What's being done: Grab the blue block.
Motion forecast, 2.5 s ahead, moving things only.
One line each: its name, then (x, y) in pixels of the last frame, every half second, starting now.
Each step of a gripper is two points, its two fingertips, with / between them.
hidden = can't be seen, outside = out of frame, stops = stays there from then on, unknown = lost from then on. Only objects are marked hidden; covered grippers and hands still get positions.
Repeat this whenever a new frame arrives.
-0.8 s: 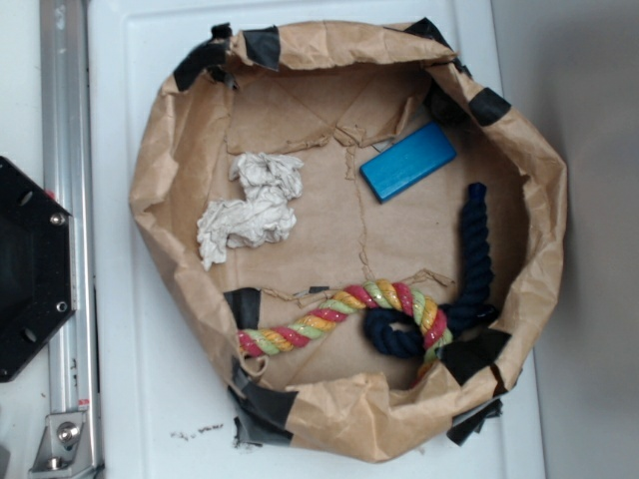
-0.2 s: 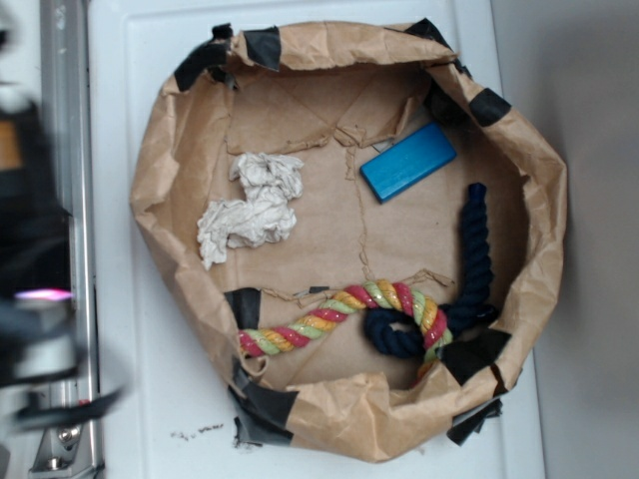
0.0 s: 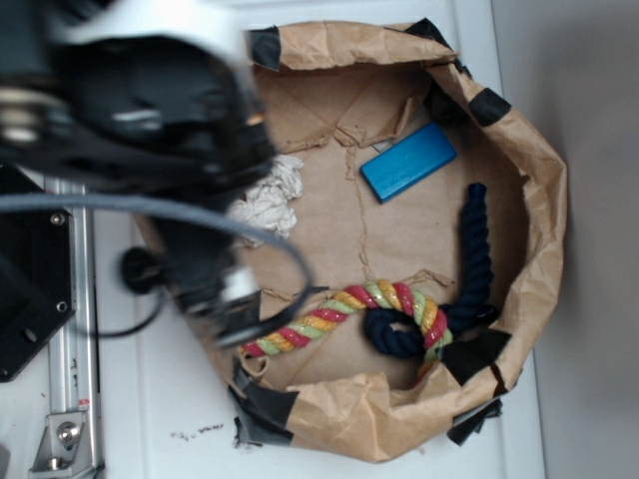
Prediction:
blue block: (408, 162) (408, 162) (408, 162) (412, 165) (422, 170) (389, 168)
robot's right gripper: (190, 165)/(220, 290) (359, 152)/(410, 237) (367, 159)/(413, 234) (392, 147)/(426, 221) (402, 157)/(430, 213) (334, 153)/(357, 215)

